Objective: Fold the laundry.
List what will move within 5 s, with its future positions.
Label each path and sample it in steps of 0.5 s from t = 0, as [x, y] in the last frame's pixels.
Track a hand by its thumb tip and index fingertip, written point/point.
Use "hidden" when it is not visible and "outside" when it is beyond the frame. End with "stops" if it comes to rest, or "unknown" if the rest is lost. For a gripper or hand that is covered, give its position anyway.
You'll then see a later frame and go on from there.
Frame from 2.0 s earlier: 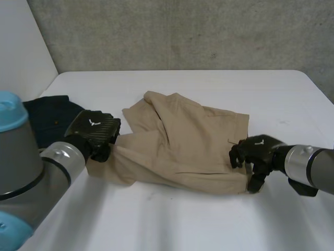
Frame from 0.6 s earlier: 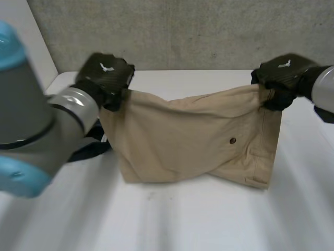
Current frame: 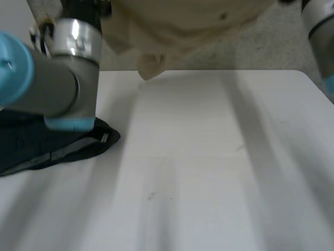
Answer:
khaki shorts: [180, 21] [185, 128] [172, 159] [172, 159] [172, 159] [172, 159] [172, 159] [171, 159] [168, 159] stops
left robot hand: [103, 13]/[110, 3] [123, 170]/[129, 157] [117, 226]/[139, 184] [119, 137]/[129, 106] [130, 126]/[141, 108] [125, 128]/[136, 110] [125, 128]/[138, 110] [123, 128]/[135, 112] [112, 128]/[122, 110] [105, 144]/[117, 119] [104, 178]/[122, 145]
right robot hand: [282, 2]/[275, 0] [254, 155]/[242, 140] [283, 208]/[254, 177] [250, 198]/[228, 159] [242, 203]/[220, 165] [241, 205]/[219, 166] [242, 204]/[221, 166] [242, 204]/[221, 166] [242, 204]/[221, 166] [244, 204]/[221, 168] [245, 201]/[223, 169]

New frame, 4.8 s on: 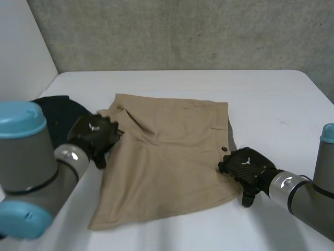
khaki shorts: [166, 158] [166, 158] [166, 158] [173, 166] [186, 178] [194, 186] [192, 186] [190, 188] [189, 188] [185, 188] [185, 188]
left robot hand: [102, 166]/[120, 134] [107, 195]/[124, 161] [111, 225]/[128, 189] [113, 237]/[129, 204] [112, 238]/[129, 212] [117, 218]/[135, 193] [122, 167]/[141, 137] [125, 140]/[144, 110] [134, 152]/[150, 132] [121, 154]/[132, 137] [132, 154]/[145, 133]
right robot hand: [246, 204]/[221, 169] [244, 196]/[226, 168] [243, 187]/[230, 167] [256, 195]/[242, 178] [279, 215]/[259, 198] [290, 218]/[269, 201] [281, 209]/[262, 192] [278, 215]/[260, 197] [280, 218]/[261, 199] stops

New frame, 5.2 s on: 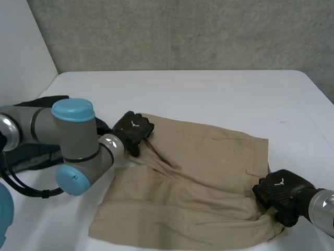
khaki shorts: [185, 188] [184, 188] [182, 188] [180, 188] [180, 188] [185, 178] [196, 153] [194, 150] [193, 150] [211, 151] [234, 154]
left robot hand: [136, 154]/[151, 131] [128, 152]/[140, 135] [112, 152]/[122, 136] [104, 170]/[117, 148] [102, 212]/[123, 177] [108, 205]/[129, 170] [128, 127]/[137, 107] [134, 117]/[145, 84] [128, 135]/[139, 90] [128, 153]/[139, 105] [134, 156]/[146, 108]
right robot hand: [277, 218]/[259, 199] [277, 219]/[259, 200] [276, 220]/[258, 201] [275, 220]/[258, 201] [275, 217]/[258, 200] [275, 196]/[260, 178] [276, 145]/[266, 127] [270, 131]/[261, 105] [257, 171]/[244, 137] [283, 173]/[272, 144] [312, 159]/[303, 137]

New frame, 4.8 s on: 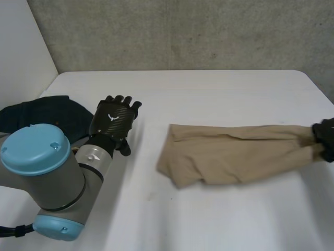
khaki shorts: [237, 153] [229, 156] [220, 160] [211, 164] [211, 164] [232, 145] [253, 126] [274, 107] [305, 111] [309, 112] [309, 112]
left robot hand: [127, 153]/[138, 104] [145, 161]/[157, 114] [164, 169]/[176, 123] [182, 176]/[194, 133] [197, 146]/[230, 92] [193, 145]/[223, 91] [189, 143]/[216, 90] [185, 142]/[210, 89] [183, 143]/[208, 90] [170, 134]/[192, 81] [114, 130]/[130, 93]
right robot hand: [324, 156]/[315, 138] [295, 163]/[285, 137] [267, 169]/[256, 137] [239, 176]/[226, 137] [260, 192]/[254, 146] [276, 165]/[271, 129] [291, 138]/[287, 112] [306, 110]/[304, 96] outside outside outside

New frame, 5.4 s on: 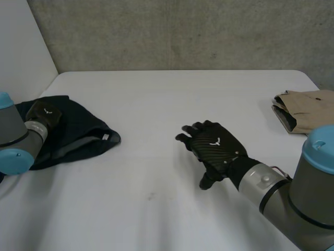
dark navy shorts: [52, 133] [121, 124] [182, 161] [182, 161] [189, 155] [211, 137] [221, 124] [220, 120] [219, 116] [194, 110] [168, 117]
left robot hand: [51, 132]/[59, 118] [151, 125]/[165, 104] [124, 146]/[136, 99] [119, 162]/[125, 115] [117, 165]/[119, 117] [120, 158]/[125, 110] [128, 153]/[135, 106] [136, 153]/[146, 109] [144, 154]/[157, 112] [106, 104]/[118, 74] [74, 70]/[84, 52]
right robot hand: [203, 187]/[177, 138] [250, 153]/[235, 104] [253, 144]/[236, 96] [219, 178]/[198, 132] [232, 165]/[219, 133] [261, 127]/[248, 102] [263, 114]/[247, 89] [254, 113]/[238, 90] [245, 111]/[229, 91] [250, 101]/[237, 80] [252, 105]/[239, 83]

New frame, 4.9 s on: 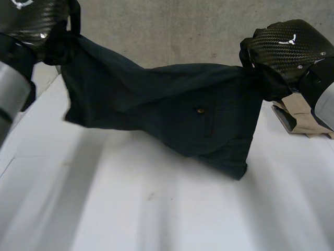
dark navy shorts: [170, 105] [159, 166] [159, 167] [170, 84] [166, 105] [171, 125] [167, 123] [170, 141] [189, 157] [196, 144] [198, 142]
left robot hand: [67, 55]/[76, 36] [104, 128]/[114, 116] [105, 135]/[115, 122] [92, 43]/[100, 27] [107, 109]/[116, 90] [120, 141]/[130, 125] [118, 110]/[130, 98] [105, 148]/[116, 134] [121, 154]/[131, 139] [149, 104]/[157, 90] [157, 98]/[166, 82]
right robot hand: [258, 92]/[246, 69] [225, 159]/[208, 140] [217, 165]/[205, 143] [239, 53]/[229, 38] [226, 130]/[216, 104] [220, 179]/[212, 143] [220, 168]/[216, 145] [249, 164]/[236, 144] [272, 181]/[255, 161] [267, 150]/[257, 129] [250, 146]/[242, 116]

